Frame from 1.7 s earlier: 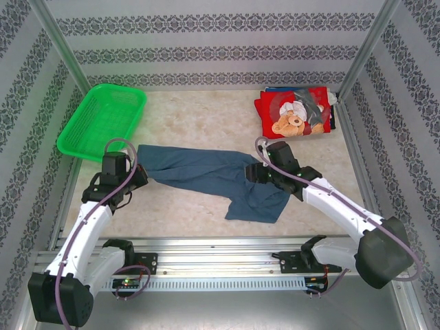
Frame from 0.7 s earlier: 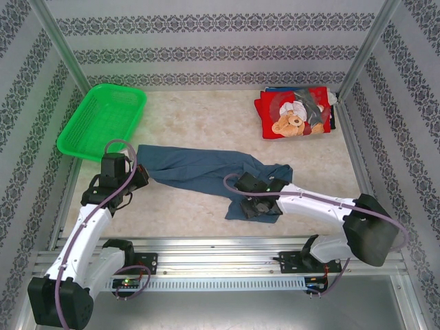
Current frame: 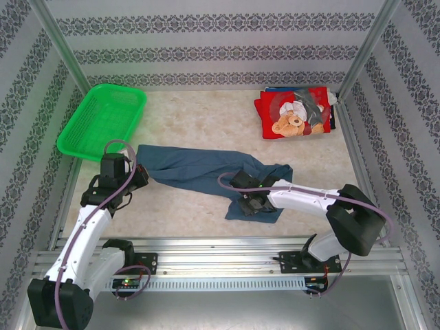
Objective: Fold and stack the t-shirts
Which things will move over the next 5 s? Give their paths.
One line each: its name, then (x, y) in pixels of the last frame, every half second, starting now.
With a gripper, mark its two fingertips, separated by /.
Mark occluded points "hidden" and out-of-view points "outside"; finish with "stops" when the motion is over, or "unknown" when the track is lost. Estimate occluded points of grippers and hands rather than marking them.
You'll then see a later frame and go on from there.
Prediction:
slate blue t-shirt: (223, 179) (223, 179) (223, 179) (216, 177) (199, 156) (192, 133) (195, 153) (205, 148) (207, 159) (206, 160) (204, 162)
robot's left gripper: (149, 172)/(149, 172) (149, 172)/(149, 172) (148, 169)/(148, 169) (139, 143)/(139, 143) (132, 68)/(132, 68) (76, 55)/(76, 55) (56, 50)/(56, 50) (124, 51)/(124, 51) (142, 81)/(143, 81) (145, 88)/(145, 88) (141, 85)/(141, 85)
robot's right gripper: (245, 209)/(254, 206) (250, 209)/(255, 207) (257, 196)/(257, 196) (270, 170)/(271, 170) (284, 105)/(284, 105) (312, 96)/(313, 96) (326, 74)/(327, 74) (305, 52)/(305, 52) (273, 85)/(274, 86) (265, 92)/(265, 93) (269, 111)/(269, 111)

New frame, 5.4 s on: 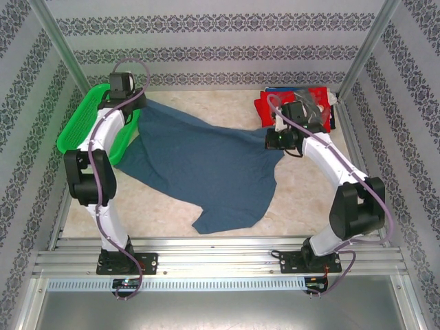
slate blue t-shirt: (201, 166) (204, 168) (206, 171) (208, 173) (209, 173) (209, 173) (209, 173) (211, 173) (232, 177) (243, 178) (243, 180)
robot's left gripper: (141, 95)/(142, 95) (139, 109)/(139, 109) (139, 120)/(139, 120) (140, 124)/(140, 124) (139, 120)/(140, 120) (139, 128)/(148, 124) (134, 110)/(152, 103) (130, 129)/(149, 121) (139, 157)/(155, 148) (149, 180)/(162, 174) (156, 186)/(159, 184)
robot's right gripper: (266, 142)/(267, 142) (272, 162)/(272, 162) (270, 171)/(270, 171) (269, 179)/(269, 179) (268, 181)/(269, 181) (263, 181)/(275, 184) (262, 184)/(274, 191) (272, 189)/(272, 189) (304, 184)/(304, 184) (314, 172)/(316, 172) (301, 147)/(319, 154)

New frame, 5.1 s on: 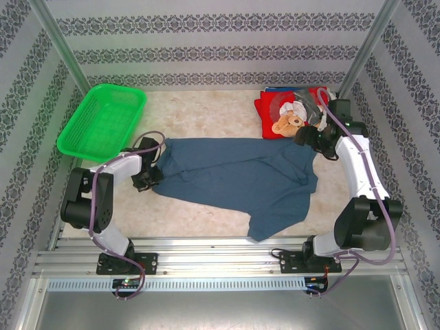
robot's left gripper: (156, 186)/(157, 186) (146, 207)/(157, 200) (164, 176)/(178, 168) (170, 182)/(184, 175) (173, 184)/(186, 177) (173, 185)/(185, 179) (164, 189)/(177, 183) (166, 193)/(175, 189) (161, 193)/(172, 188) (171, 186)/(171, 186) (177, 155)/(177, 155)
robot's right gripper: (296, 140)/(315, 148) (285, 147)/(306, 156) (284, 172)/(301, 180) (283, 175)/(299, 183) (290, 177)/(303, 187) (287, 171)/(298, 183) (287, 169)/(298, 181) stops

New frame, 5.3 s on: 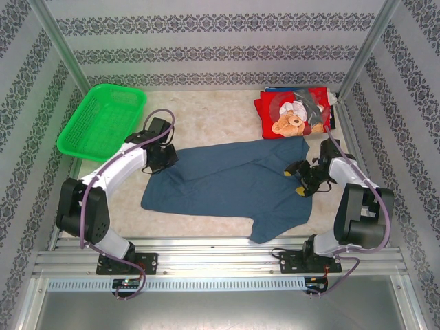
slate blue t-shirt: (237, 185) (237, 185) (237, 185) (235, 183) (230, 177) (230, 176) (229, 175) (233, 181) (234, 183) stops
robot's left gripper: (175, 163)/(175, 163) (176, 161)/(176, 161) (176, 161)/(176, 161) (168, 136)/(168, 136) (163, 105)/(163, 105) (159, 106)/(159, 106) (159, 106)/(159, 106) (159, 131)/(159, 131) (156, 143)/(156, 143) (152, 160)/(152, 160) (151, 165)/(151, 165)
robot's right gripper: (285, 174)/(294, 189) (288, 169)/(295, 183) (290, 173)/(292, 178) (293, 166)/(293, 167) (298, 143)/(298, 144) (303, 133)/(303, 133) (304, 139)/(305, 139) (300, 161)/(301, 161) (301, 168)/(301, 168) (300, 174)/(301, 175) (300, 176)/(300, 177)

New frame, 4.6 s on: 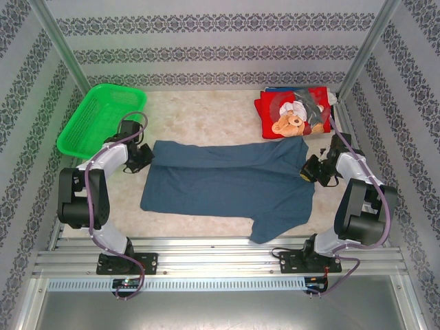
slate blue t-shirt: (234, 184) (234, 185) (235, 185) (235, 185) (235, 186) (226, 185) stops
robot's left gripper: (152, 161)/(152, 161) (151, 165)/(151, 165) (147, 170)/(154, 165) (146, 141)/(161, 131) (163, 150)/(170, 146) (154, 151)/(154, 151) (147, 156)/(157, 149) (146, 145)/(158, 136) (146, 145)/(158, 136) (145, 148)/(157, 139) (147, 153)/(158, 145)
robot's right gripper: (300, 174)/(301, 175) (300, 176)/(300, 177) (299, 178)/(301, 179) (299, 164)/(313, 175) (297, 161)/(313, 173) (278, 158)/(292, 165) (261, 162)/(269, 164) (260, 165)/(267, 166) (261, 167)/(263, 168) (260, 168)/(261, 168) (253, 185)/(257, 184)

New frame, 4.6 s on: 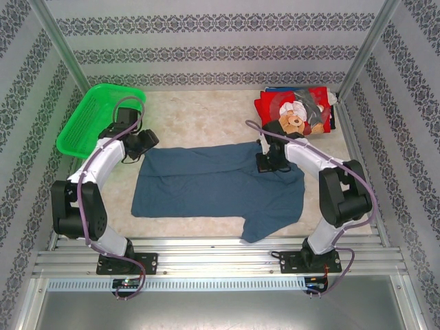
robot's left gripper: (146, 149)/(157, 140) (147, 154)/(159, 145) (154, 147)/(168, 140) (158, 156)/(172, 151) (154, 158)/(166, 153) (154, 159)/(166, 154) (153, 158)/(164, 153) (150, 156)/(161, 150) (149, 143)/(165, 133) (168, 154)/(186, 147) (168, 170)/(186, 164)
robot's right gripper: (260, 169)/(261, 169) (251, 184)/(258, 183) (278, 158)/(293, 161) (283, 148)/(296, 152) (285, 147)/(290, 149) (286, 147)/(287, 147) (294, 150)/(295, 150) (291, 153)/(297, 156) (278, 159)/(292, 165) (264, 204)/(277, 207) (261, 219)/(274, 221)

